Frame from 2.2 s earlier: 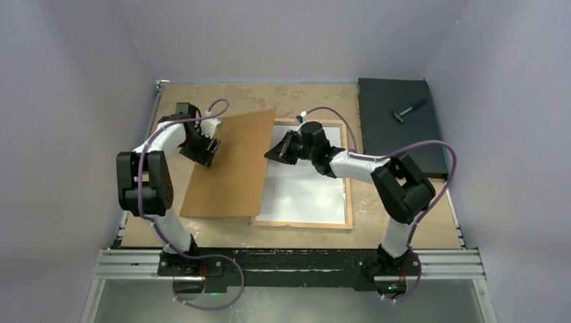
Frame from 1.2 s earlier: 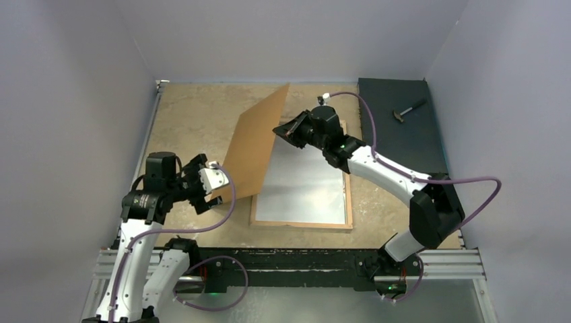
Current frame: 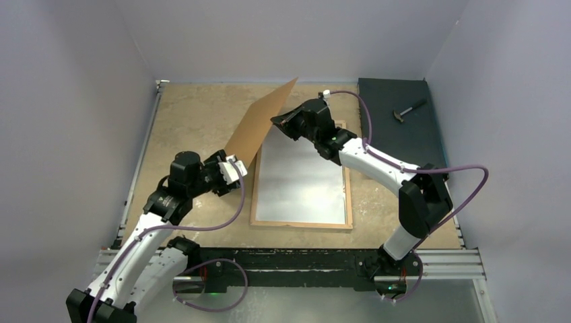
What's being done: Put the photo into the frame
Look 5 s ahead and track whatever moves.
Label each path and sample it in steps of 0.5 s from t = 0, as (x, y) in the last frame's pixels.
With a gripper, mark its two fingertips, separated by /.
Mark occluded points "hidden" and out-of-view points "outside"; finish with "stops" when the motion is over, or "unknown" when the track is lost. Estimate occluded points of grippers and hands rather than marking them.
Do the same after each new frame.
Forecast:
brown backing board: (259, 132) (259, 122) (256, 122) (253, 121) (249, 125) (247, 126) (250, 112) (257, 65) (270, 60) (290, 122) (298, 163)
robot's left gripper: (230, 160)/(238, 177) (228, 158)/(229, 159) (224, 145)/(225, 146) (225, 142)/(226, 143) (225, 142)/(226, 143) (225, 143)/(225, 144) (209, 115)/(227, 139) (166, 74)/(205, 86) (153, 63)/(193, 66) (168, 100)/(199, 102) (179, 124)/(206, 130)
robot's right gripper: (273, 119)/(273, 119) (271, 116)/(274, 119) (267, 107)/(285, 108) (280, 125)/(290, 96) (267, 134)/(269, 109) (260, 131)/(260, 122) (262, 123)/(262, 123) (264, 83)/(264, 83) (296, 61)/(296, 61) (319, 99)/(319, 99) (319, 136)/(319, 136)

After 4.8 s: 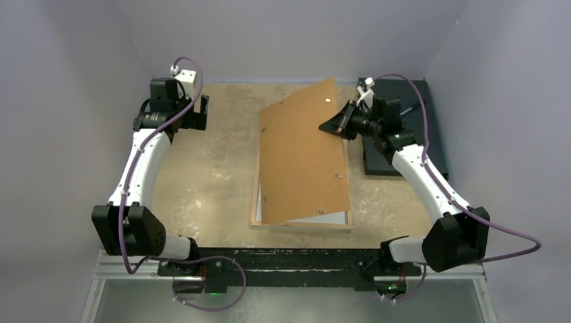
brown backing board: (301, 155) (299, 164) (303, 163) (304, 166) (304, 167) (303, 167) (302, 167) (302, 168) (302, 167) (301, 167) (297, 165)
robot's left gripper: (175, 115)/(203, 120) (185, 131)/(209, 137) (189, 136)/(211, 143) (190, 137)/(212, 143) (190, 137)/(212, 144) (191, 139)/(212, 145) (192, 140)/(212, 147) (193, 142)/(213, 149) (197, 144)/(217, 151) (199, 145)/(218, 153) (208, 155)/(226, 163)
robot's right gripper: (320, 126)/(320, 126) (322, 136)/(322, 136) (331, 138)/(331, 138) (330, 142)/(330, 142) (329, 141)/(329, 141) (328, 143)/(328, 143) stops

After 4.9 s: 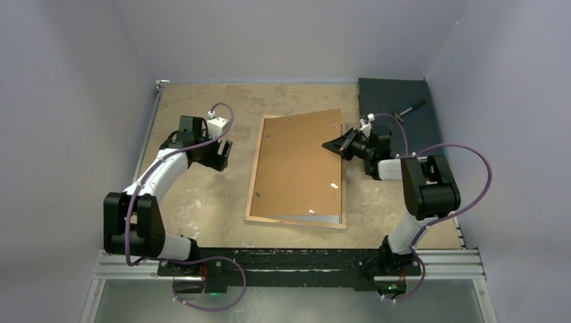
robot's left gripper: (208, 156)/(227, 164) (216, 161)/(233, 170) (214, 158)/(232, 168) (214, 158)/(232, 167) (231, 161)/(244, 167) (244, 172)/(248, 174) (246, 176)/(249, 177) stops
robot's right gripper: (324, 145)/(324, 145) (313, 143)/(326, 151) (317, 144)/(339, 149) (322, 140)/(344, 144) (303, 148)/(317, 150) (266, 181)/(274, 178) (258, 197)/(266, 195) (252, 198)/(258, 196) stops

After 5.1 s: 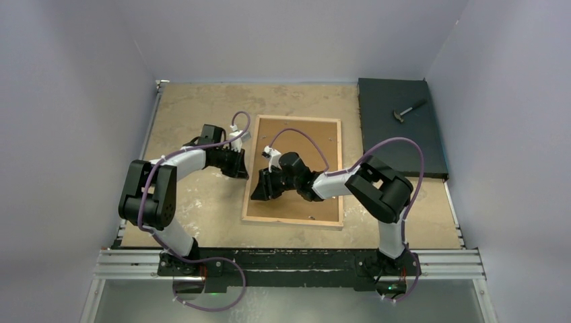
robot's left gripper: (248, 176)/(248, 177) (248, 176)/(248, 177) (248, 176)/(248, 177) (248, 176)/(248, 177) (248, 176)/(248, 177) (247, 177)/(248, 177) (244, 158)/(250, 160) (253, 148)/(255, 148) stops
robot's right gripper: (251, 197)/(256, 195) (251, 197)/(255, 195) (250, 196)/(253, 194) (247, 195)/(251, 194) (247, 193)/(251, 192) (246, 194)/(251, 193) (268, 152)/(276, 152) (267, 136)/(275, 137) (263, 134)/(270, 135) (261, 133)/(267, 134) (258, 132)/(264, 133)

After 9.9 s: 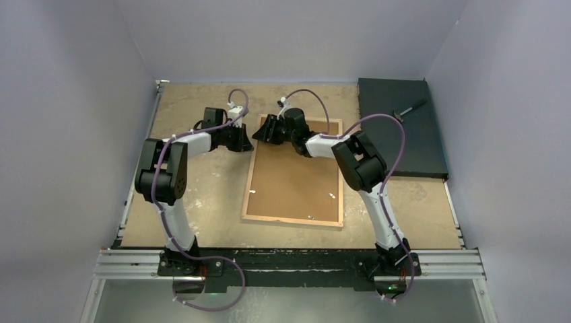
brown backing board: (295, 170) (295, 170) (295, 170) (295, 170) (292, 171) (286, 171) (281, 174) (279, 175) (279, 175) (277, 172) (277, 168)
wooden picture frame: (295, 170) (295, 170) (295, 170) (295, 170) (292, 171) (286, 171) (281, 174) (279, 175) (279, 175) (277, 172) (277, 168)
robot's left gripper: (253, 149)/(253, 149) (252, 149)/(253, 149) (236, 152)/(236, 153) (237, 164)/(239, 165) (243, 174)/(244, 174) (238, 178)/(239, 178) (238, 192)/(240, 194) (211, 132)/(216, 134) (212, 143)/(216, 145) (211, 160)/(214, 161) (211, 178)/(214, 180)
robot's right gripper: (253, 137)/(260, 138) (252, 137)/(259, 138) (264, 121)/(277, 125) (323, 121)/(342, 130) (323, 128)/(343, 137) (288, 115)/(307, 120) (255, 120)/(274, 120) (286, 128)/(307, 130) (323, 181)/(344, 190) (315, 173)/(335, 180) (316, 149)/(337, 156)

